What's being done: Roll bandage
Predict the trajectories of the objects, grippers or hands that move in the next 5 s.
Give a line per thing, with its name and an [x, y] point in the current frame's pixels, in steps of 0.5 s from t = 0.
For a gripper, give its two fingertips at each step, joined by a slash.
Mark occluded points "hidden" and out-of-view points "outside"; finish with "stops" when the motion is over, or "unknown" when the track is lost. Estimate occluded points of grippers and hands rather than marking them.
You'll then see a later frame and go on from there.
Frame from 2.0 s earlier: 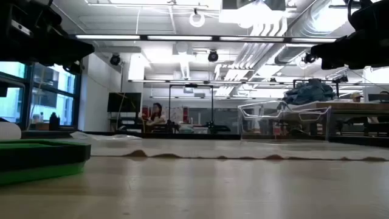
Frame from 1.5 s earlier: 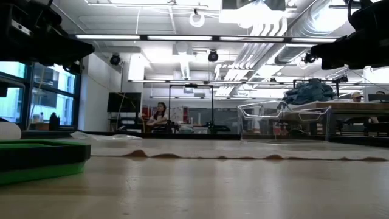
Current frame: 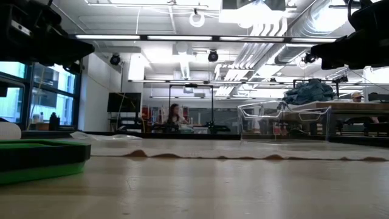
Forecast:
robot's left gripper: [94, 50]/[94, 50] [98, 16]/[98, 16] outside outside outside [119, 23]/[119, 23] [46, 48]/[46, 48] outside outside outside outside
robot's right gripper: [311, 52]/[311, 52] [311, 52]/[311, 52] [309, 53]/[309, 53] [302, 44]/[302, 44] outside outside [263, 0]/[263, 0] [221, 48]/[221, 48] [151, 92]/[151, 92] [114, 129]/[114, 129] [120, 140]/[120, 140]

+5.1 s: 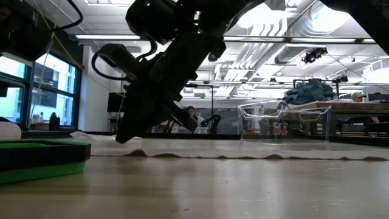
robot's left gripper: outside outside outside outside outside [4, 98]/[4, 98] [10, 123]/[10, 123] outside outside outside outside
robot's right gripper: [120, 140]/[120, 140] [131, 148]/[131, 148] [131, 148]/[131, 148] [131, 148]/[131, 148] [131, 145]/[131, 145] [96, 115]/[96, 115] [83, 131]/[83, 131] [91, 139]/[91, 139] [66, 119]/[66, 119] [61, 139]/[61, 139] [98, 134]/[98, 134]

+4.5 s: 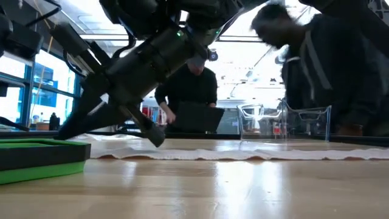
robot's right gripper: [61, 139]/[61, 139] [98, 134]/[98, 134] [107, 138]/[107, 138] [109, 137]/[109, 137] [111, 142]/[111, 142] [112, 153]/[112, 153] [108, 142]/[108, 142] [60, 118]/[60, 118] [61, 111]/[61, 111] [114, 109]/[114, 109] [185, 91]/[185, 91]

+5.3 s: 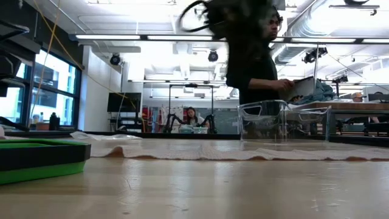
beige elastic bandage: [190, 151] [190, 151] [191, 150] [191, 150] [192, 150] [194, 150] [196, 150] [200, 150] stops
robot's left gripper: outside outside outside outside outside outside outside outside outside outside [9, 138]/[9, 138]
robot's right gripper: [231, 79]/[231, 79] [259, 72]/[259, 72] [262, 73]/[262, 73] [192, 119]/[192, 119] [210, 160]/[210, 160] [250, 156]/[250, 156] [272, 157]/[272, 157] [301, 159]/[301, 159] [285, 134]/[285, 134] [159, 107]/[159, 107] [117, 123]/[117, 123]

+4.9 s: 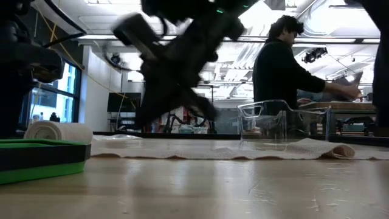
beige elastic bandage: [202, 150] [202, 150] [202, 150] [202, 150] [202, 150] [202, 150] [206, 149] [210, 149] [213, 149] [214, 149] [211, 149]
robot's left gripper: [9, 137]/[9, 137] [7, 138]/[7, 138] [9, 138]/[9, 138] [9, 138]/[9, 138] [38, 138]/[38, 138] [47, 138]/[47, 138] [55, 141]/[55, 141] [69, 133]/[69, 133] [75, 129]/[75, 129] [85, 123]/[85, 123] [92, 120]/[92, 120]
robot's right gripper: [131, 125]/[131, 125] [131, 146]/[131, 146] [140, 151]/[140, 151] [141, 151]/[141, 151] [140, 151]/[140, 151] [144, 153]/[144, 153] [147, 153]/[147, 153] [146, 153]/[146, 153] [146, 153]/[146, 153] [144, 138]/[144, 138] [169, 117]/[169, 117]

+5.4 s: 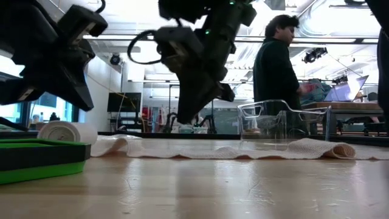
robot's left gripper: [92, 108]/[92, 108] [65, 113]/[65, 113] [81, 119]/[81, 119] [79, 120]/[79, 120] [79, 116]/[79, 116] [79, 116]/[79, 116] [81, 120]/[81, 120] [89, 122]/[89, 122] stops
robot's right gripper: [181, 122]/[181, 122] [188, 123]/[188, 123] [175, 140]/[175, 140] [193, 156]/[193, 156] [201, 158]/[201, 158] [205, 158]/[205, 158] [206, 159]/[206, 159] [205, 159]/[205, 159] [179, 126]/[179, 126] [154, 127]/[154, 127] [146, 141]/[146, 141]

